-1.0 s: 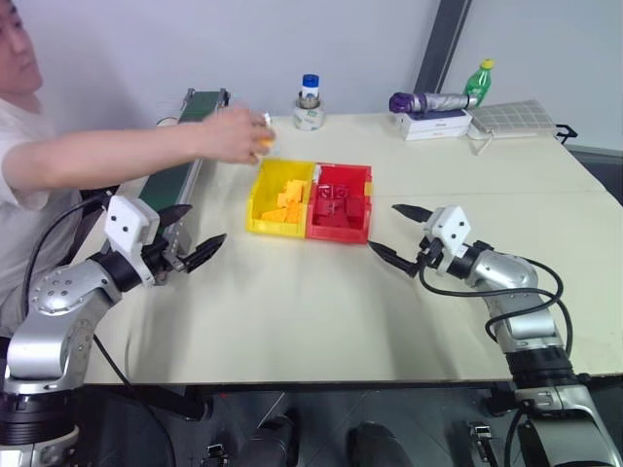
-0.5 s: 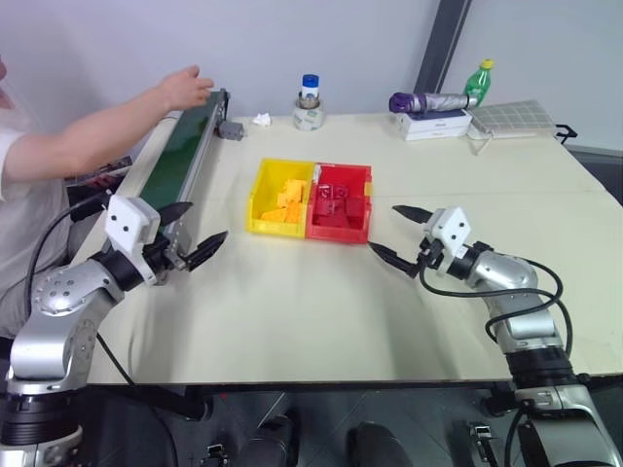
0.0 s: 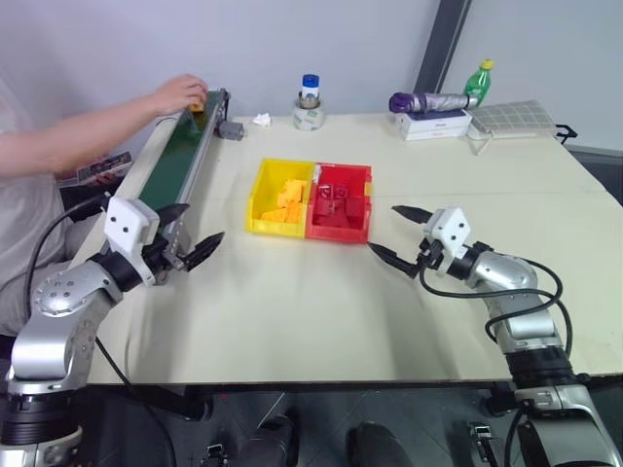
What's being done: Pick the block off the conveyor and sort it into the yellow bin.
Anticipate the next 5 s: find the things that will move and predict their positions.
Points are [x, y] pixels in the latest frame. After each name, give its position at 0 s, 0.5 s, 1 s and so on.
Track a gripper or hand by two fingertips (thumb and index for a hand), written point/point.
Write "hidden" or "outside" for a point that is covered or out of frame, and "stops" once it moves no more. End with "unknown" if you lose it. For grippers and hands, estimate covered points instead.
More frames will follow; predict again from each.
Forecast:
yellow-orange block: [196, 102] [191, 111] [191, 122] [182, 134] [176, 148] [169, 163] [159, 180] [149, 199] [143, 192] [244, 155] [282, 202]
left gripper: [190, 205]/[224, 233] [113, 210]/[165, 224] [92, 259]/[148, 258] [92, 247]/[150, 245] [95, 251]/[152, 249] [99, 245]/[154, 243] [99, 215]/[153, 214] [117, 197]/[155, 193] [128, 187]/[157, 185] [226, 144]/[256, 143] [247, 151]/[291, 154]
hand on the left: [201, 103]/[207, 91] [64, 248]/[78, 251] [79, 255]/[89, 243] [74, 255]/[86, 245] [81, 243]/[92, 234] [60, 261]/[71, 255] [57, 270]/[69, 265] [48, 267]/[62, 262] [56, 259]/[69, 253] [78, 245]/[92, 239] [61, 264]/[74, 258]
hand on the right: [109, 153]/[115, 174] [108, 153]/[113, 174] [94, 174]/[95, 197] [85, 179]/[88, 202] [90, 172]/[92, 196] [74, 189]/[76, 213] [52, 207]/[53, 229] outside outside outside outside

